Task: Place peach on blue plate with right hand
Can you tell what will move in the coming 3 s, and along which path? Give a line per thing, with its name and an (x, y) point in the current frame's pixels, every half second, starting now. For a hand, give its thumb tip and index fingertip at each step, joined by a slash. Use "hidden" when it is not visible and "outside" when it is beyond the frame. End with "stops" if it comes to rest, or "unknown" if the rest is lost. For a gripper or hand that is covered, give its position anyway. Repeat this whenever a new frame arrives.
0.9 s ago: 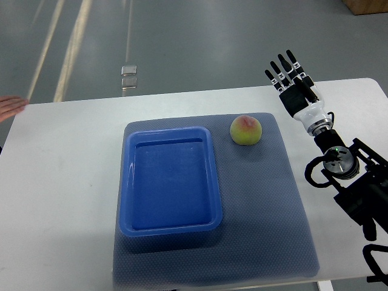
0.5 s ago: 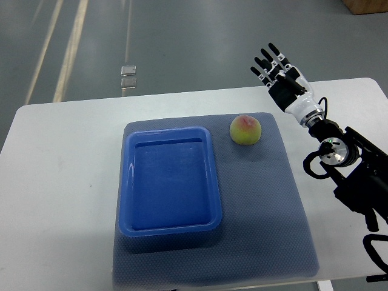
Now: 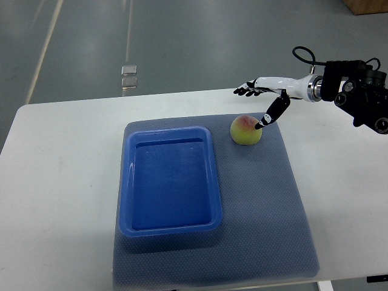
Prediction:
yellow-red peach: (246, 130) (246, 130) (212, 143) (178, 155) (175, 158) (179, 159) (182, 160)
right black-and-white robot hand: (256, 127)/(235, 92) (242, 145)/(225, 117) (209, 157)/(192, 135) (175, 170)/(159, 152) (199, 135)/(185, 111) (238, 89)/(225, 56) (269, 52)/(258, 11)

